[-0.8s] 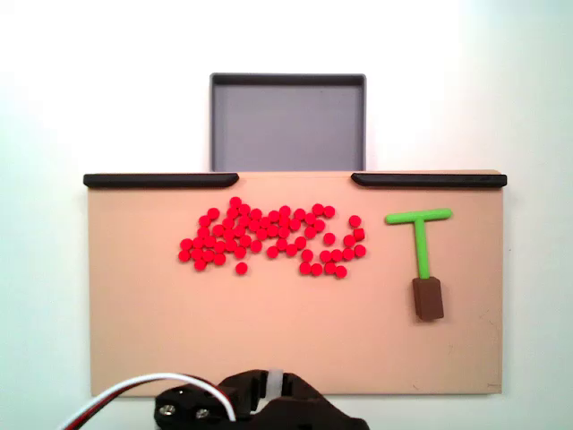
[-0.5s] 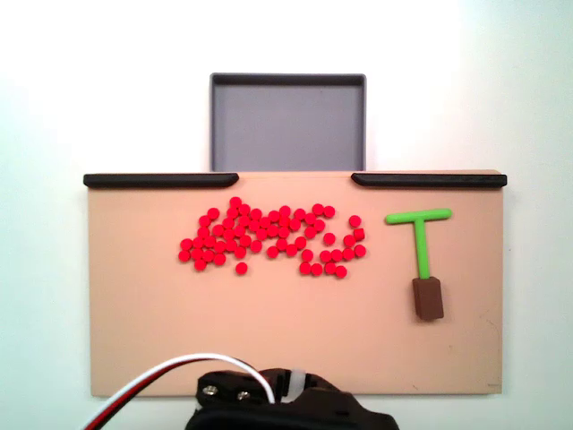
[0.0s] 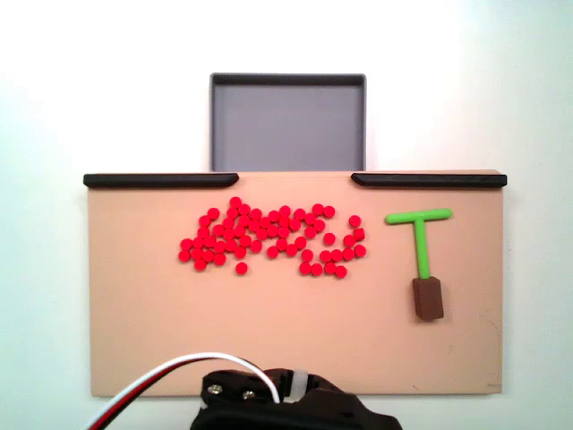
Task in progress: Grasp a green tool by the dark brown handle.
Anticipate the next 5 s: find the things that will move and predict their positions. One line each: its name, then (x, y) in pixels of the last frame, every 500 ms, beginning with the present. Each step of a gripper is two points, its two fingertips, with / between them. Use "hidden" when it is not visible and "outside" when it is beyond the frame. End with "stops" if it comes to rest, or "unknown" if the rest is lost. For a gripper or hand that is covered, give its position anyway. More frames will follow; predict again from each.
green T-shaped tool with brown handle: (423, 264) (423, 264) (423, 264) (423, 264) (423, 264) (423, 264) (423, 264) (425, 264) (428, 263) (426, 276) (405, 305)
black robot gripper: (292, 373)/(309, 376) (303, 372)/(320, 375) (390, 329)/(407, 330) (431, 322)/(449, 320) (408, 314)/(466, 308) (392, 306)/(471, 299) (389, 299)/(458, 294) (401, 296)/(449, 292) (415, 295)/(447, 292) (412, 310)/(444, 308) (388, 341)/(422, 341)

